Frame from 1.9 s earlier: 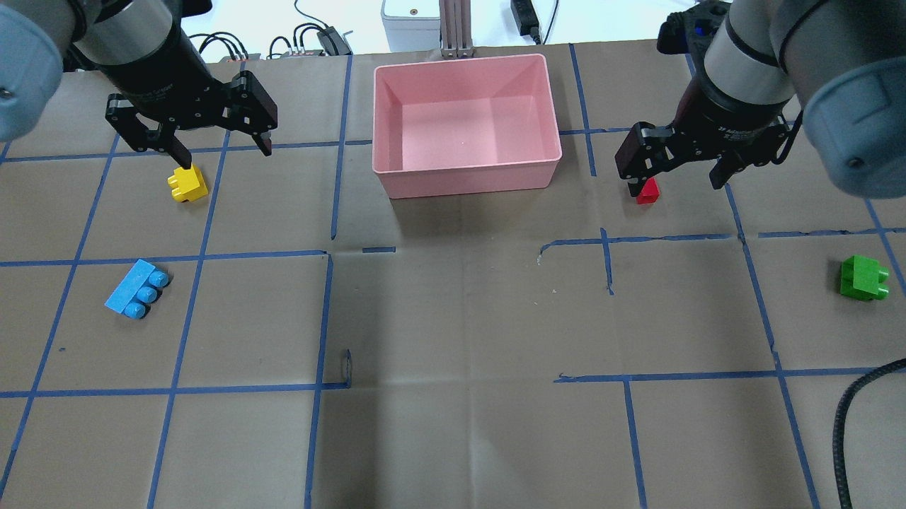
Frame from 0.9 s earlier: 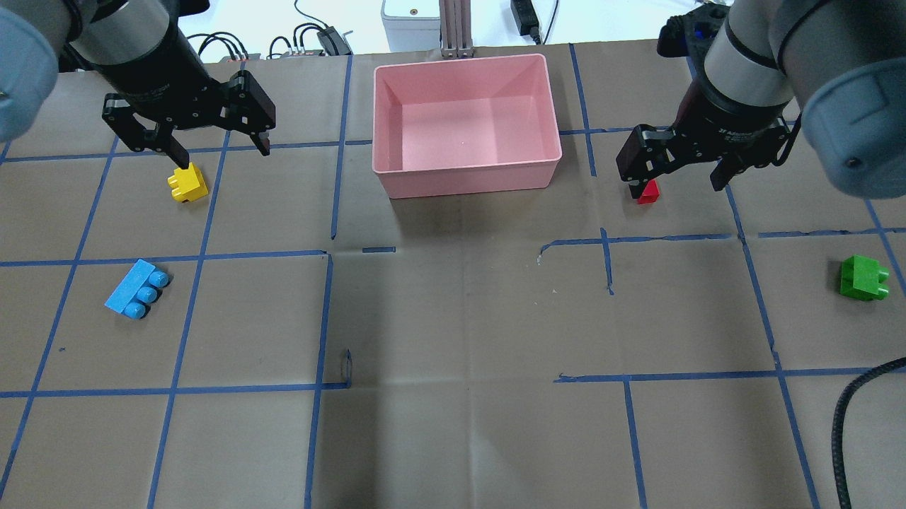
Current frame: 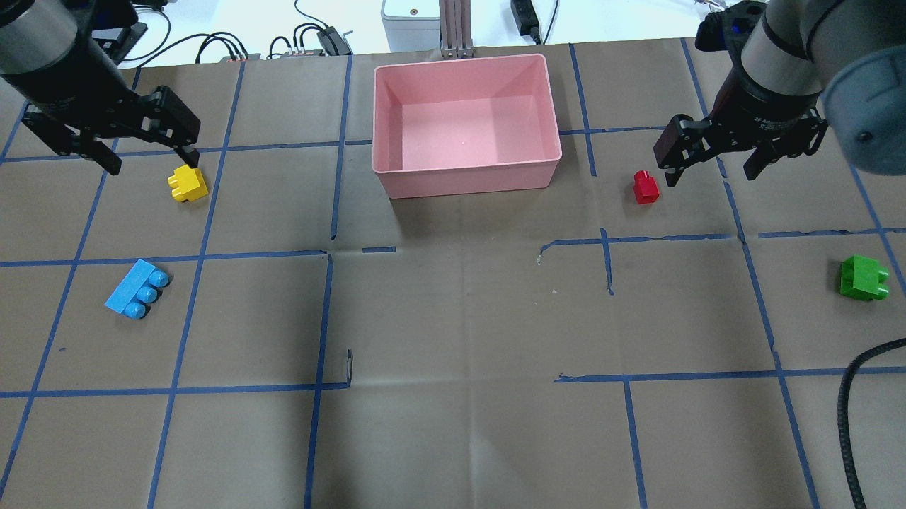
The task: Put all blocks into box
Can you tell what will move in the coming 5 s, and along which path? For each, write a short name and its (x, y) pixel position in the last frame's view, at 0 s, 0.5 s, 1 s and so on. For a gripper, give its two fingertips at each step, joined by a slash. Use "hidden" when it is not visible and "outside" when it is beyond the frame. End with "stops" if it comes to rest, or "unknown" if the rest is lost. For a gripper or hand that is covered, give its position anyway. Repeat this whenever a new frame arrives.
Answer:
blue block: (137, 288) (137, 288) (137, 288) (137, 288) (137, 288) (137, 288) (137, 288) (132, 285) (109, 264) (67, 199) (91, 119)
robot's left gripper: (123, 170)/(194, 163) outside/(54, 203) outside/(15, 243) (29, 233)/(66, 259) (84, 254)/(119, 276) (117, 267)/(149, 288) (128, 274)/(159, 294) (131, 276)/(158, 294) (116, 262)/(138, 276) (57, 191)/(84, 204) (82, 113)/(116, 117)
robot's right gripper: (671, 182)/(744, 176) (750, 181)/(822, 172) (842, 173)/outside (869, 205)/outside (854, 245)/outside (847, 260)/outside (852, 266)/outside (849, 276)/outside (841, 279)/(898, 289) (838, 273)/(887, 282) (843, 277)/(879, 281)

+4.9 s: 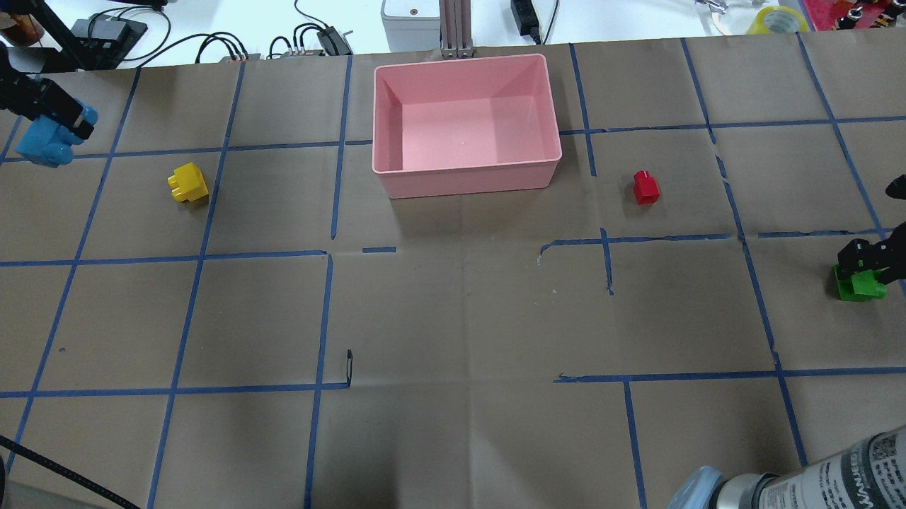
blue block: (55, 134) (192, 75) (355, 64) (414, 101) (413, 117) (406, 129) stops
green block: (859, 280) (874, 277) (880, 236) (778, 140) (652, 94) (530, 61) (479, 114) (463, 123) stops
robot's left gripper: (58, 129)/(91, 136) (188, 70)/(223, 66) (346, 62)/(380, 53) (406, 98)/(438, 88) (377, 82)/(427, 68) (237, 56)/(295, 46) (118, 91)/(178, 78) (70, 114)/(128, 94) (95, 139)/(144, 114) (139, 171)/(181, 146) (164, 198)/(203, 173)
robot's right gripper: (841, 275)/(880, 281) (854, 274)/(890, 278) (866, 235)/(902, 237) (762, 140)/(794, 133) (631, 79)/(658, 73) (514, 59)/(541, 57) (462, 66)/(498, 66) (473, 62)/(518, 61) (594, 54)/(647, 44) (625, 114)/(678, 104) (634, 167)/(685, 163)

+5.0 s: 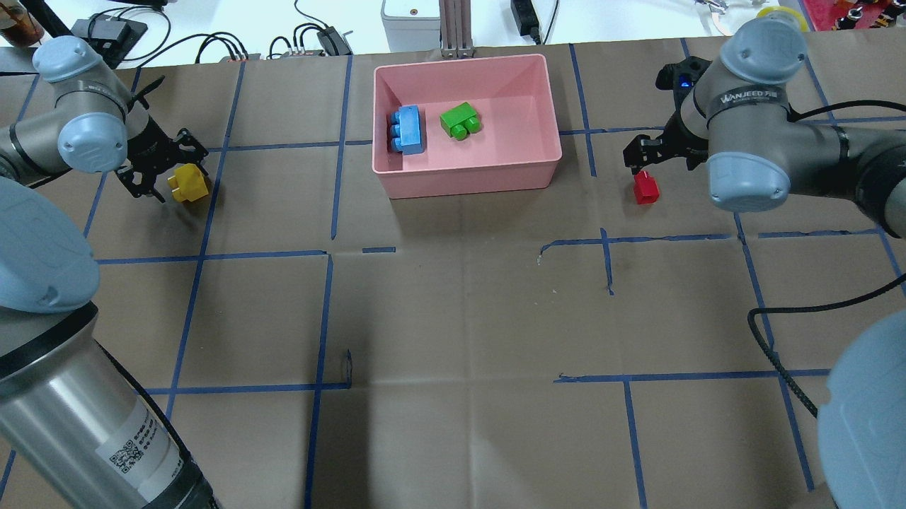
yellow block: (187, 182) (187, 182) (180, 181) (151, 154) (168, 122) (192, 90) (221, 75) (258, 81) (326, 92) (396, 104) (433, 118)
red block: (646, 187) (646, 187) (646, 187) (646, 187) (647, 148) (649, 103) (602, 79) (497, 83) (477, 134) (489, 165) (490, 167)
robot's left gripper: (164, 199)/(203, 174) (170, 202)/(206, 180) (172, 196)/(198, 181) (144, 168)/(175, 157) (105, 117)/(142, 112) (158, 78)/(196, 77) (212, 82)/(248, 80) (248, 89)/(284, 85) (313, 100)/(347, 93) (381, 114)/(413, 105) (418, 124)/(450, 113)
robot's right gripper: (635, 169)/(686, 166) (635, 185)/(684, 182) (629, 195)/(676, 192) (632, 197)/(667, 196) (643, 186)/(661, 184) (663, 122)/(683, 120) (580, 72)/(599, 73) (486, 86)/(503, 90) (467, 92)/(495, 100) (490, 72)/(536, 86) (596, 73)/(649, 72)

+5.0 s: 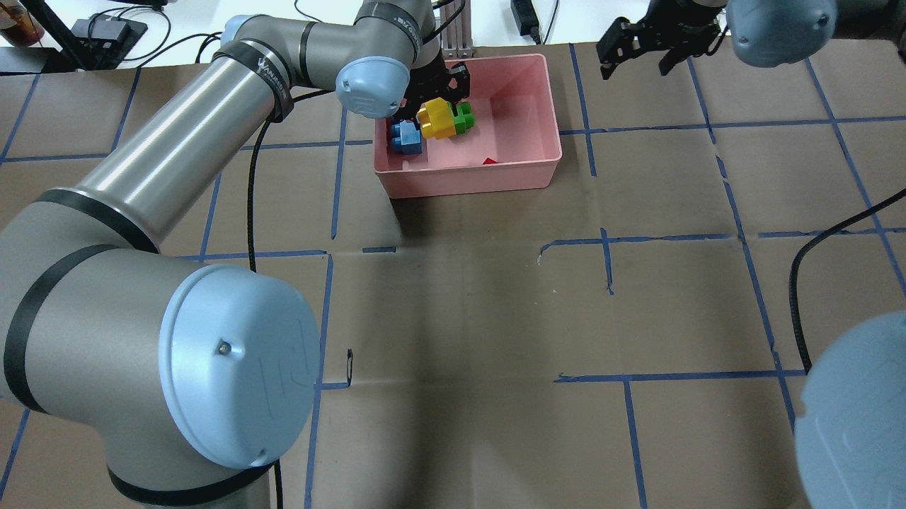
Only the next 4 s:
yellow block: (436, 119) (443, 146) stops
robot's left gripper: (417, 123)/(451, 110) (388, 104)/(437, 89) (295, 103)/(353, 94) (234, 148)/(300, 139) (214, 153)/(285, 146) (203, 155)/(275, 151) stops
robot's right gripper: (605, 75)/(658, 72) (645, 106)/(709, 89) (568, 153)/(637, 136) (566, 180)/(633, 165) (581, 182)/(650, 168) (588, 189)/(660, 174) (588, 191)/(660, 176) stops

